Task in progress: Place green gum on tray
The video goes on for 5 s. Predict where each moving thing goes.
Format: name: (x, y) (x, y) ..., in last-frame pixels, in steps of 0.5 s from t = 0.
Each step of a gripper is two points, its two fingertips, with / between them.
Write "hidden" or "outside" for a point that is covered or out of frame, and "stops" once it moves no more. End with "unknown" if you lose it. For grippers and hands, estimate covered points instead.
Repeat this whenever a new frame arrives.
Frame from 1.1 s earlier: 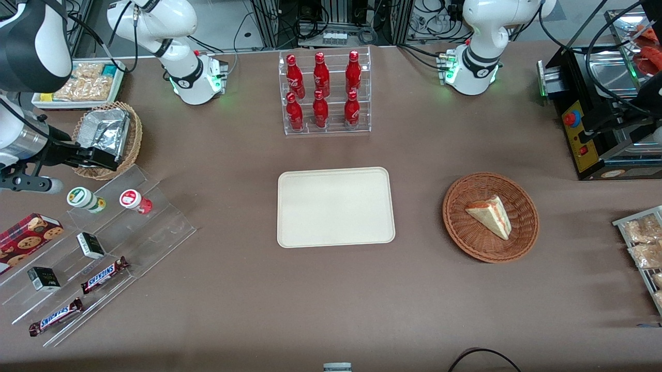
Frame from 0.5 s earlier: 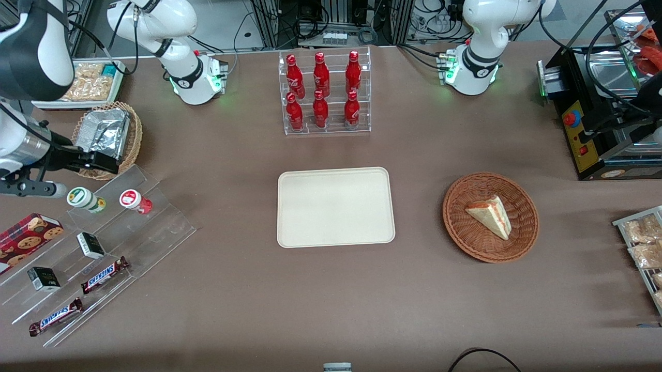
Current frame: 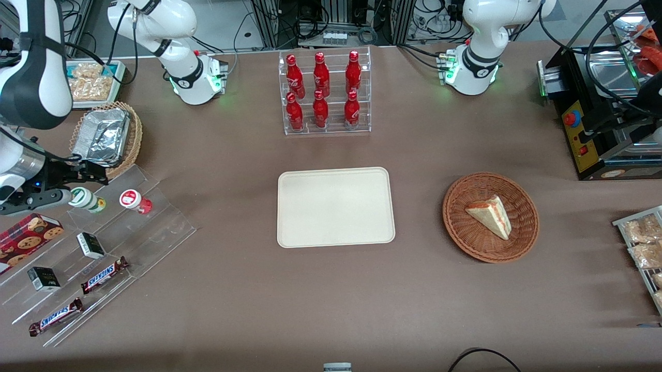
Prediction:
green-lidded gum bottle: (86, 199) (86, 199) (86, 199) (86, 200) (87, 201) (90, 201) (141, 198) hidden hidden hidden hidden
gripper: (71, 192)/(105, 183) (55, 202)/(86, 184) (60, 205)/(90, 186) (69, 206)/(96, 189) (73, 206)/(92, 194) (77, 207)/(96, 194) (123, 202)/(142, 191) (195, 196)/(214, 188) (253, 199)/(272, 196) (299, 205)/(317, 203) (319, 203)/(336, 202)

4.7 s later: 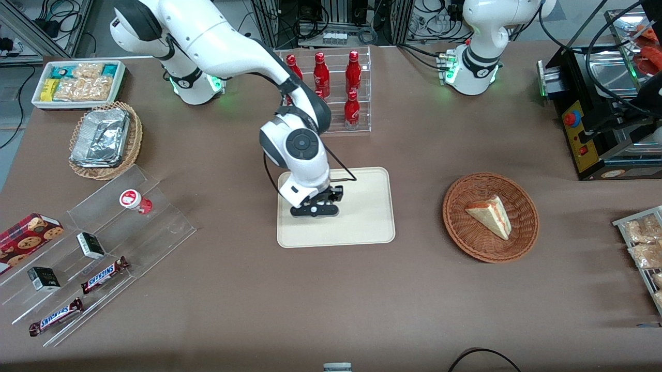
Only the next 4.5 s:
gripper: (313, 204)/(331, 203) (319, 205)/(336, 204) (316, 206)/(338, 206) (313, 209)/(340, 207) (313, 209)/(341, 207) (284, 199)/(315, 195) (235, 202)/(268, 194) (163, 210)/(196, 204) (117, 203)/(150, 202) (88, 188)/(121, 186)

